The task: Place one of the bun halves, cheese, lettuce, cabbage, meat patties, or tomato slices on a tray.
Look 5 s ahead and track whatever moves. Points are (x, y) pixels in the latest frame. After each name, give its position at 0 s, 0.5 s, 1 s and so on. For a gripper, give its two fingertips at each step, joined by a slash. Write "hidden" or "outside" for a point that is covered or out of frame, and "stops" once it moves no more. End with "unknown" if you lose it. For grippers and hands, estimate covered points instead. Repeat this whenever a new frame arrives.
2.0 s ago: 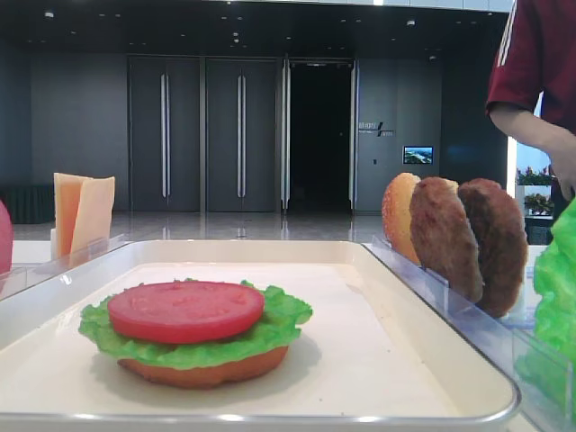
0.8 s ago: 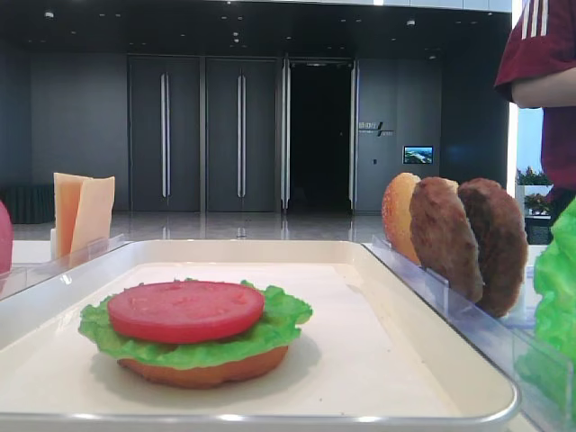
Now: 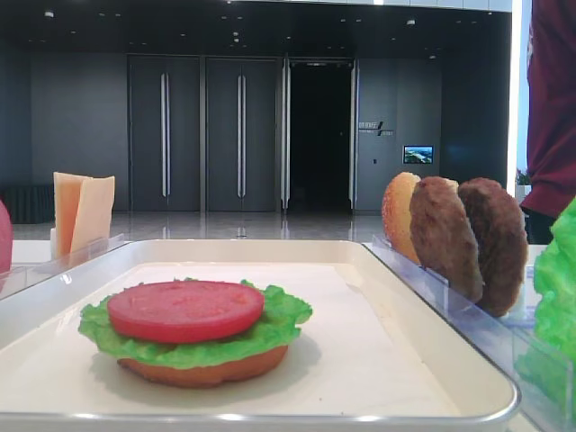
brown meat patty: (445, 240) (445, 240) (445, 240) (445, 240) (445, 240) (445, 240) (445, 240) (445, 240) (442, 244) (441, 234) (433, 183)
robot's right gripper: outside outside (521, 67)/outside (396, 68)/(486, 86) (356, 119)/(444, 133) (350, 169)/(435, 178) (360, 196)/(442, 199) (373, 220)/(450, 218) (407, 218)/(431, 216) (408, 218)/(431, 216) (408, 170)/(430, 170)

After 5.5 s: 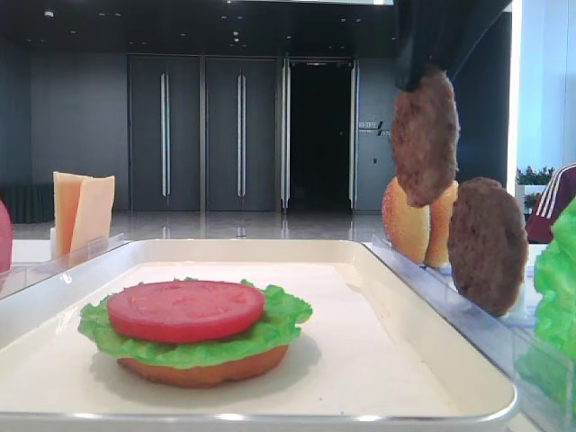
brown meat patty: (425, 134) (325, 97) (184, 60) (86, 113) (116, 169) (134, 201) (160, 230) (169, 245) (183, 264) (197, 288) (199, 291)
robot's right gripper: (396, 74)/(419, 78) outside/(348, 6) outside/(200, 13) (102, 56)/(124, 85) (147, 114)/(165, 139) (163, 148)/(180, 172) (197, 182)/(213, 205) (199, 194)/(215, 217) (197, 185)/(248, 248) (257, 111)/(316, 168) (465, 94)/(527, 131)

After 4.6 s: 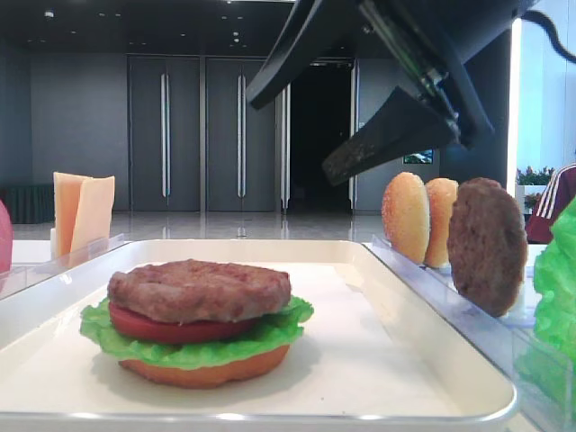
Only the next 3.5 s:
robot's right gripper: (270, 101)/(328, 156) (502, 98)/(567, 132) outside stops

